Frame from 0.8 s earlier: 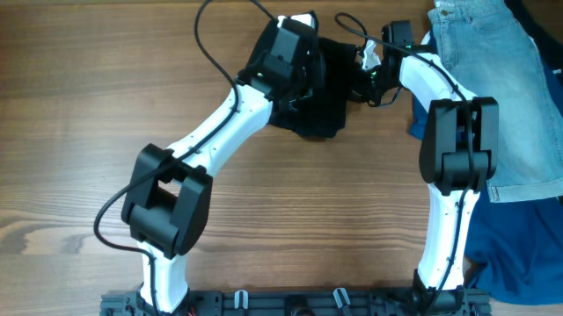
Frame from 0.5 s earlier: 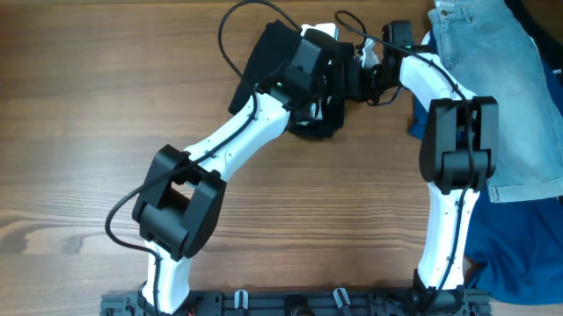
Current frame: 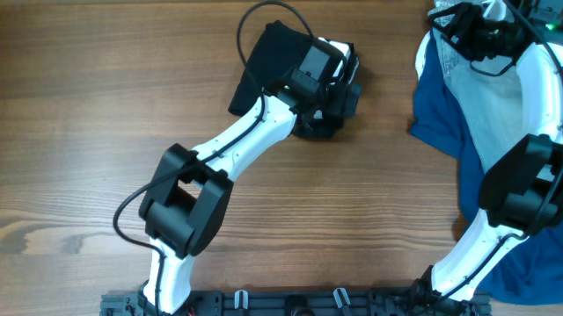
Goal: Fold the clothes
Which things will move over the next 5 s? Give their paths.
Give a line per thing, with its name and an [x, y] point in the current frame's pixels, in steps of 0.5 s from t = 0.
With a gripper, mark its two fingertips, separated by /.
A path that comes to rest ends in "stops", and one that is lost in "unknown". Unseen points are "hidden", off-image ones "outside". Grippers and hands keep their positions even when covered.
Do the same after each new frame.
black shorts: [294, 80] [289, 71] [154, 52] [141, 56] [128, 60] [121, 61] [99, 54] [91, 54] stops
robot's left gripper: [320, 82]/[358, 95] [294, 92]/[323, 112] [161, 66]/[196, 73] [126, 68]/[163, 75] [126, 63]/[169, 70] [137, 62]/[172, 71] [115, 47]/[145, 58] [114, 34]/[153, 49] [118, 44]/[177, 37] [129, 78]/[186, 72] [139, 158]/[184, 155]
robot's right gripper: [427, 21]/[440, 36] [414, 33]/[432, 47] [416, 33]/[435, 46] [409, 31]/[430, 44] [407, 34]/[429, 47] [408, 36]/[431, 47] [409, 36]/[432, 47] [401, 35]/[432, 49] [407, 33]/[440, 47] stops

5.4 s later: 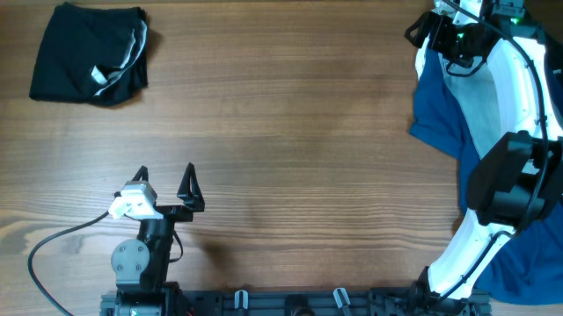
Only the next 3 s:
robot's right gripper: [408, 34]/[441, 48] [408, 34]/[441, 48] [408, 10]/[453, 15] [406, 140]/[460, 131] [391, 167]/[439, 157] stops

